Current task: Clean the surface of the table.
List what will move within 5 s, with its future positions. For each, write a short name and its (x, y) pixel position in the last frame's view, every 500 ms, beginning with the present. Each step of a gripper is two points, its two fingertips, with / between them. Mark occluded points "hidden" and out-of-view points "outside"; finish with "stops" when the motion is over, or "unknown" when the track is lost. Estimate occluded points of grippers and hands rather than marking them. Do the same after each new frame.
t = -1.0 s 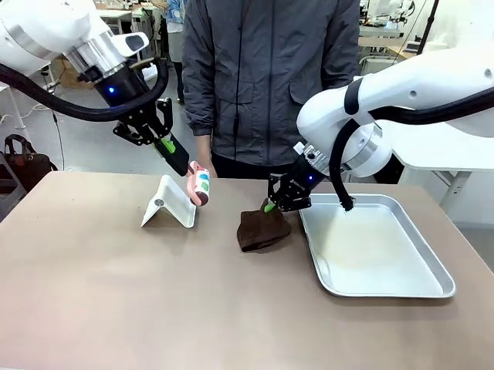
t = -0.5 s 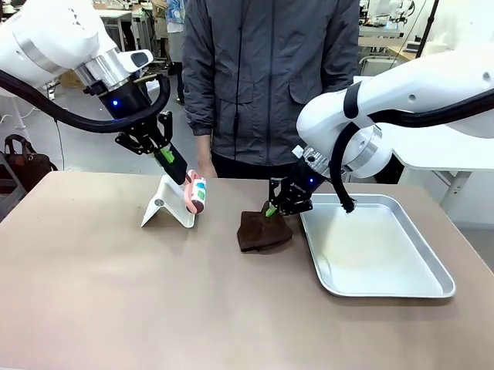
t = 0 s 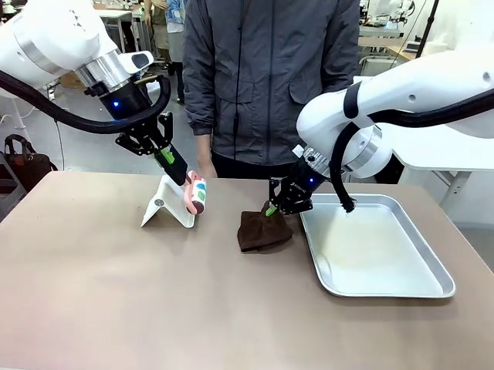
pink lint roller with black handle: (182, 181) (180, 188) (179, 193) (178, 194) stops
robot's left gripper: (173, 163)/(167, 165) (175, 171)/(169, 173) (170, 176)/(164, 178) (170, 178)/(164, 180) (174, 175)/(161, 180) (174, 172)/(155, 179) (178, 166)/(146, 176) (177, 166)/(145, 177) (162, 162)/(130, 176) (119, 166)/(98, 188) (84, 181)/(86, 210)
robot's right gripper: (270, 217)/(268, 216) (266, 227)/(264, 225) (264, 227)/(262, 225) (263, 227)/(261, 225) (263, 227)/(261, 225) (273, 232)/(253, 220) (274, 234)/(251, 220) (277, 234)/(249, 218) (287, 221)/(259, 205) (311, 211)/(289, 186) (345, 227)/(339, 193)

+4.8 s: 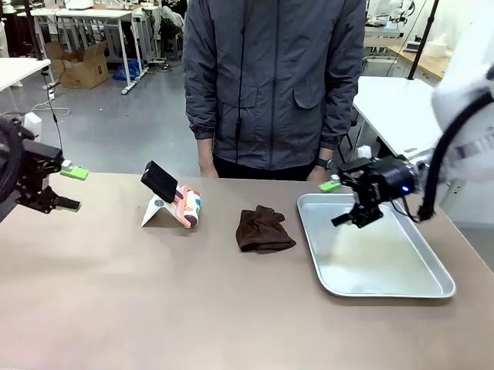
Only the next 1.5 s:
robot's right gripper: (329, 222)/(318, 191) (365, 223)/(367, 188) (367, 223)/(371, 188) (367, 224)/(371, 189)

